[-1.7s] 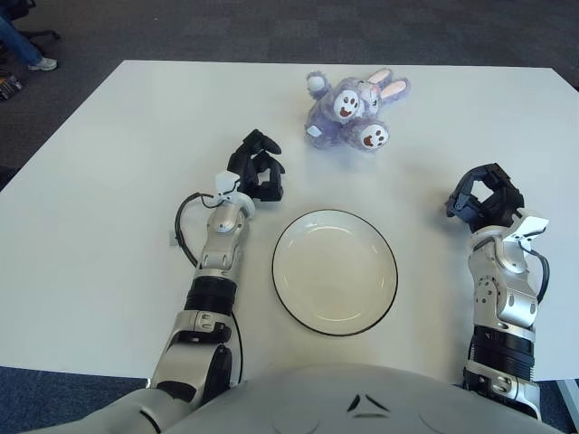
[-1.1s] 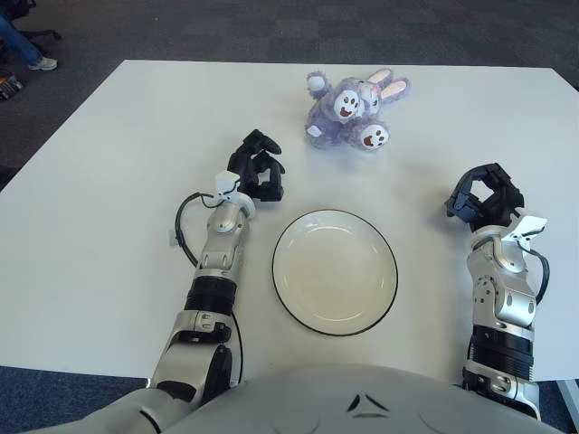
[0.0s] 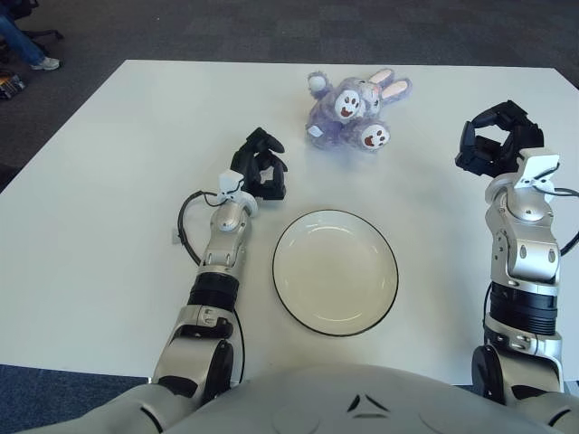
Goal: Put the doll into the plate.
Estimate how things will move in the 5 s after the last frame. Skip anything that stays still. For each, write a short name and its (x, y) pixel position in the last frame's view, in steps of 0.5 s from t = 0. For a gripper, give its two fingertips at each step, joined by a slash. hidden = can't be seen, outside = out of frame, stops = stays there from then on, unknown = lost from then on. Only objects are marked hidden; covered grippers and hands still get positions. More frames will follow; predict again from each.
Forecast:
left gripper: (278, 162)/(282, 151) (279, 161)/(284, 151) (280, 161)/(285, 151) (282, 161)/(286, 151) (283, 161)/(287, 151) (283, 160)/(287, 148) (285, 153)/(287, 132) (291, 142)/(287, 102) (301, 143)/(291, 77) (311, 147)/(301, 67) (324, 142)/(315, 57)
right gripper: (468, 122)/(471, 124) (459, 121)/(462, 122) (450, 120)/(453, 120) (433, 125)/(441, 117) (418, 134)/(431, 108) (414, 136)/(430, 102) (411, 140)/(428, 106) (409, 152)/(425, 121) (409, 167)/(422, 143) (408, 174)/(419, 152) (408, 176)/(418, 155)

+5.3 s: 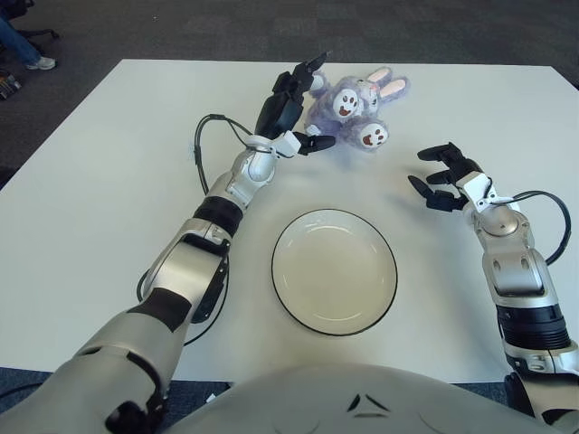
left gripper: (335, 139)/(327, 52) (346, 135)/(341, 52) (355, 135)/(357, 58) (357, 134)/(358, 75) (359, 133)/(359, 91) (358, 131)/(359, 101) (354, 131)/(354, 102) (351, 130)/(351, 100) (341, 129)/(345, 101) (337, 134)/(342, 104) (339, 141)/(343, 103)
right gripper: (408, 176)/(418, 155) (408, 176)/(418, 156) (409, 176)/(418, 156) (410, 176)/(418, 157) (411, 176)/(419, 157) (412, 176)/(419, 158) (412, 177)/(419, 160) (415, 176)/(421, 159) (419, 173)/(424, 158) stops

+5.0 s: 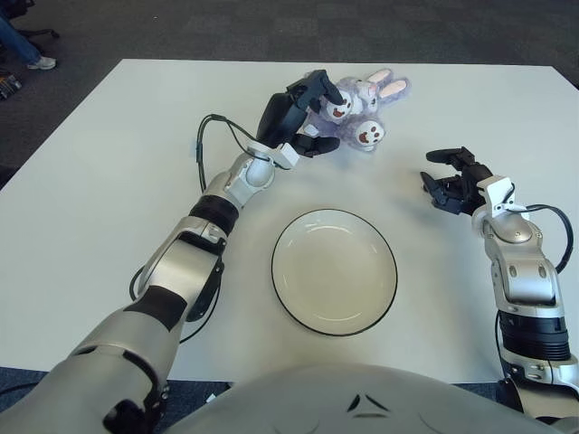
left gripper: (339, 141)/(343, 103) (336, 148)/(346, 82) (332, 148)/(342, 69) (333, 145)/(338, 60) (336, 137)/(330, 48) (338, 126)/(316, 37) (342, 131)/(323, 49) (343, 137)/(328, 60) (347, 143)/(341, 71) (349, 145)/(344, 78) (353, 140)/(348, 87)

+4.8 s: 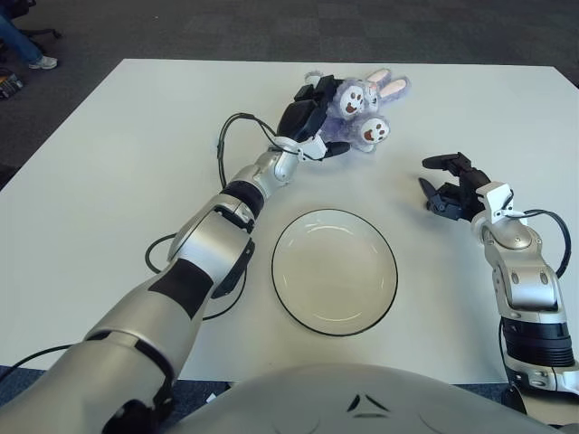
purple plush bunny doll: (354, 112) (354, 115) (352, 114) (351, 114) (350, 116) (351, 124) (354, 134) (355, 143) (355, 149) stops
left gripper: (350, 145)/(345, 81) (356, 135)/(352, 93) (354, 132)/(347, 90) (352, 132)/(347, 90) (349, 133)/(346, 91) (344, 138)/(344, 98) (337, 146)/(342, 105) (332, 151)/(341, 109) stops
right gripper: (419, 178)/(422, 164) (420, 178)/(422, 165) (421, 179)/(422, 168) (420, 182)/(421, 170) (419, 183)/(420, 171) (422, 182)/(423, 170) (426, 180)/(428, 169) (431, 174)/(441, 160) (437, 159)/(459, 133) (430, 159)/(458, 103) (419, 162)/(440, 89)

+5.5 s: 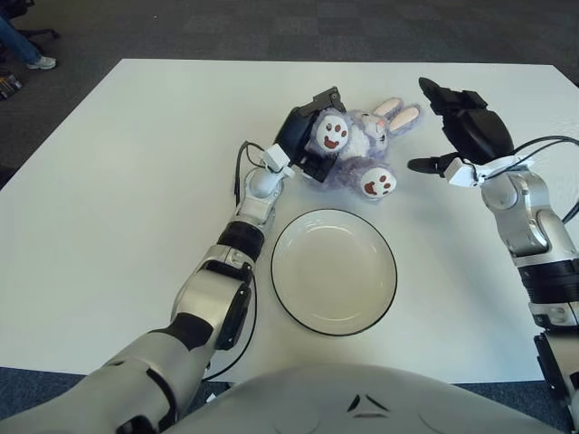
purple plush bunny doll: (355, 150) (356, 151) (357, 153) (358, 154) (358, 154) (357, 153) (355, 155) (354, 159) (356, 163) (359, 161) (361, 158)
white plate with dark rim: (335, 272) (336, 273) (337, 273) (338, 274) (338, 274) (338, 274) (338, 274) (338, 275) (341, 288) stops
left gripper: (336, 156)/(346, 112) (340, 160)/(350, 116) (345, 164)/(355, 119) (349, 167)/(359, 123) (351, 168)/(361, 124) (352, 168)/(363, 125) (355, 169)/(366, 125) (358, 170)/(370, 124) (358, 166)/(368, 120) (356, 161)/(365, 118) (356, 157)/(369, 123)
right gripper: (408, 165)/(420, 79) (397, 164)/(401, 84) (386, 163)/(383, 90) (375, 162)/(365, 96) (369, 159)/(359, 103) (367, 156)/(356, 108) (370, 156)/(357, 112) (373, 158)/(361, 120) (372, 156)/(365, 116) (376, 149)/(372, 128) (384, 150)/(375, 131)

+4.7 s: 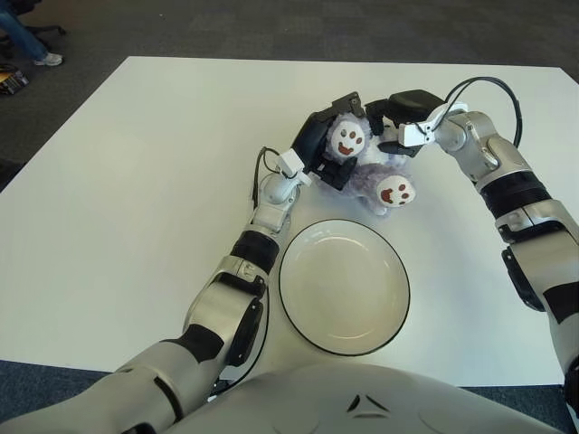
purple plush bunny doll: (360, 160) (361, 156) (361, 155) (361, 153) (361, 152) (361, 150) (362, 148) stops
left gripper: (355, 159)/(364, 117) (357, 156)/(372, 127) stops
right gripper: (378, 146)/(375, 133) (387, 152)/(375, 129) (396, 154)/(374, 128) (401, 158)/(370, 125) (405, 162)/(367, 122) (411, 164)/(371, 117) (418, 164)/(385, 108) (425, 163)/(400, 99) (432, 159)/(410, 87) (432, 151)/(412, 71) (431, 151)/(411, 71)

